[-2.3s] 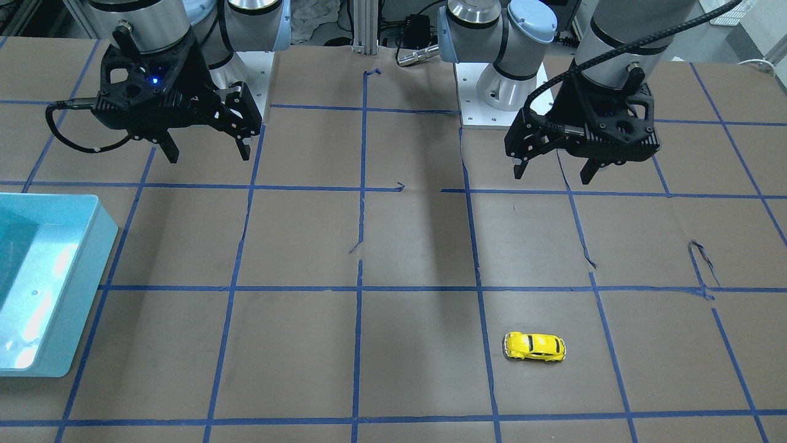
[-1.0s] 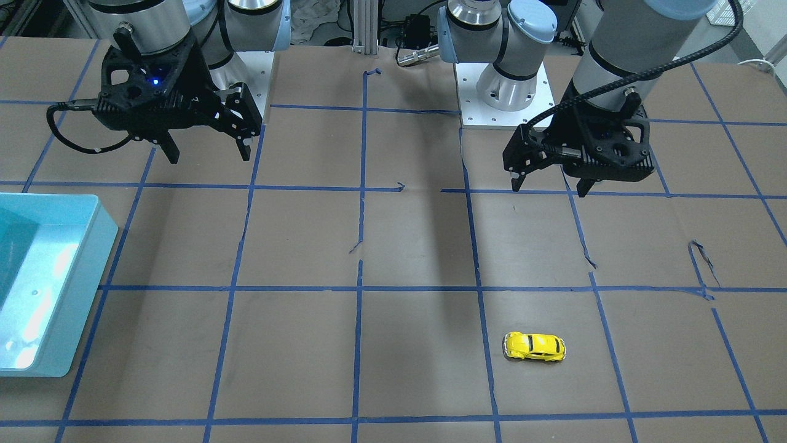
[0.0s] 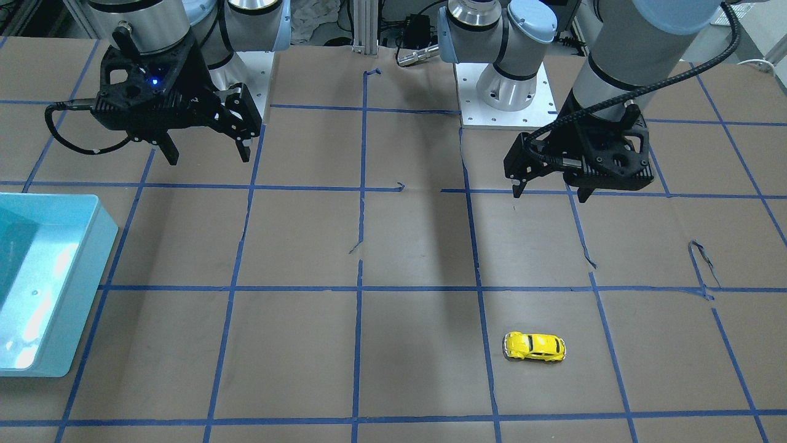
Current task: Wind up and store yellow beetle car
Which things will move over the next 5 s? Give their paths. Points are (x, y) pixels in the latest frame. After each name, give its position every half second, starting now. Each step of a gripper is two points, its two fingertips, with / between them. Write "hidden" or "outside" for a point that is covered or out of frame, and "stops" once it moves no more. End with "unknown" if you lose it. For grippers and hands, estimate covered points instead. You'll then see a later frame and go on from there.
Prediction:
robot's left gripper: (576, 198)/(517, 194) (575, 197)/(515, 193) (574, 195)/(515, 192) (574, 201)/(521, 214) (564, 227)/(533, 260) (560, 260)/(543, 303) (558, 298)/(547, 342) (555, 313)/(548, 357) (548, 323)/(544, 367) (542, 335)/(540, 366) (536, 343)/(535, 367)

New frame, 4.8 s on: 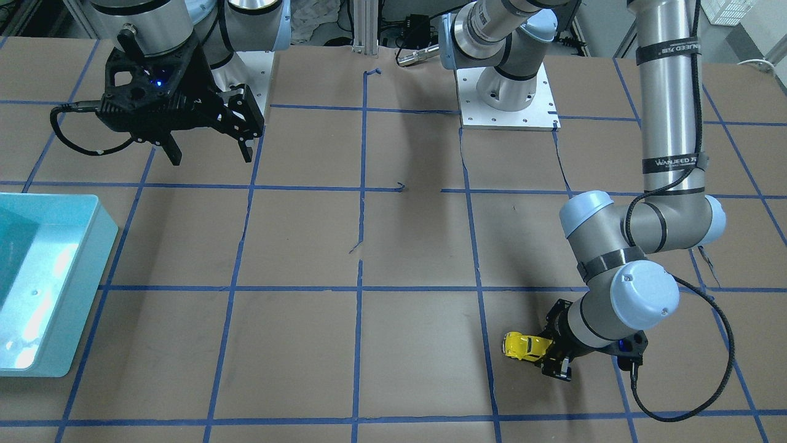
yellow beetle toy car: (534, 348) (527, 351) (526, 351) (528, 351) (535, 352) (542, 353) (548, 353) (549, 352) (556, 352) (564, 352) (571, 353)
robot's left gripper: (539, 342)/(538, 366) (533, 342)/(533, 366) (532, 341)/(532, 365) (533, 341)/(533, 365) (540, 341)/(541, 365) (549, 342)/(551, 366) (553, 342)/(554, 366) (555, 342)/(557, 365) (563, 342)/(565, 366) (568, 342)/(571, 366) (575, 343)/(579, 367)

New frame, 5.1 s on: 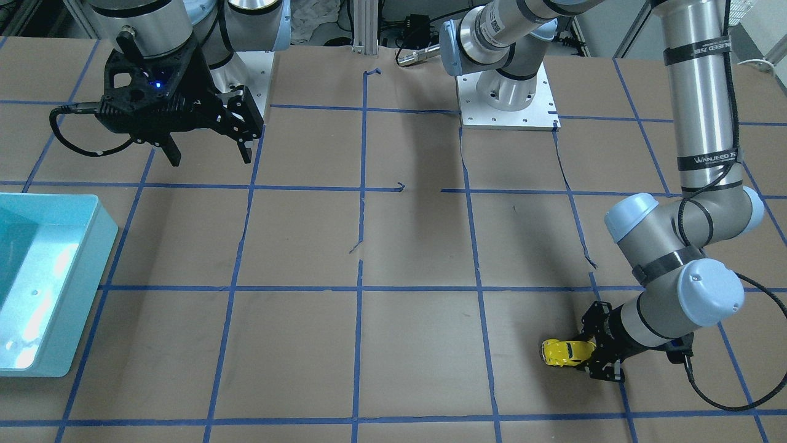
yellow beetle toy car: (572, 353) (515, 350) (459, 348) (388, 343) (315, 338) (286, 336) stops
robot's left gripper: (576, 342)/(579, 367) (588, 339)/(596, 377) (623, 323)/(626, 373) (625, 287)/(597, 325) (573, 240)/(518, 256) (563, 212)/(502, 210) (562, 177)/(501, 171) (554, 172)/(496, 166) stops
robot's right gripper: (246, 159)/(181, 162) (249, 159)/(184, 161) (248, 159)/(184, 162) (248, 160)/(184, 162) (248, 160)/(184, 162) (248, 160)/(184, 165) (249, 169)/(186, 183) (250, 196)/(201, 232) (264, 246)/(233, 290) (269, 288)/(255, 336) (279, 303)/(270, 349)

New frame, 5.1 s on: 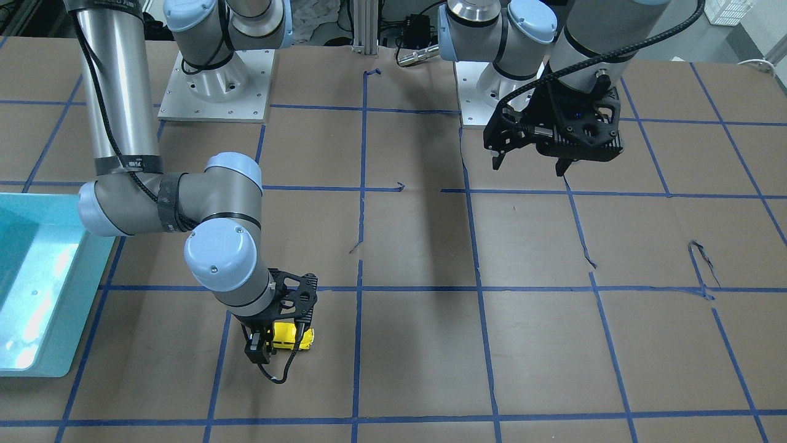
yellow beetle toy car: (282, 336) (283, 331) (198, 312) (104, 290) (25, 272) (26, 273) (28, 276) (31, 281) stops
robot's left gripper: (554, 172)/(496, 167) (554, 172)/(497, 167) (556, 172)/(499, 167) (564, 172)/(506, 169) (565, 172)/(506, 169) (564, 173)/(506, 170) (570, 173)/(511, 171) stops
robot's right gripper: (281, 304)/(272, 349) (291, 316)/(288, 339) (254, 310)/(250, 333) (121, 280)/(107, 305) (15, 259)/(2, 283) (15, 261)/(5, 283) (34, 269)/(25, 289) (34, 261)/(18, 295) outside outside (95, 158)/(41, 207)

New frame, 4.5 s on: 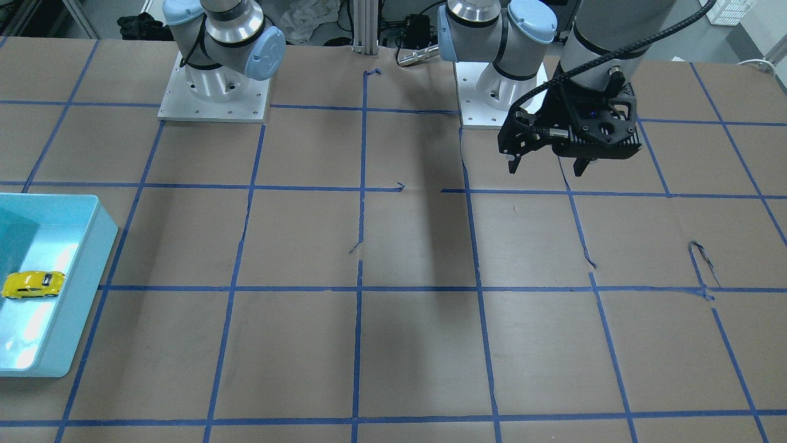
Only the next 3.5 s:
robot's right gripper: outside (102, 157)/(47, 205) (200, 157)/(137, 186) (203, 169)/(136, 174) (193, 171)/(127, 168) stops

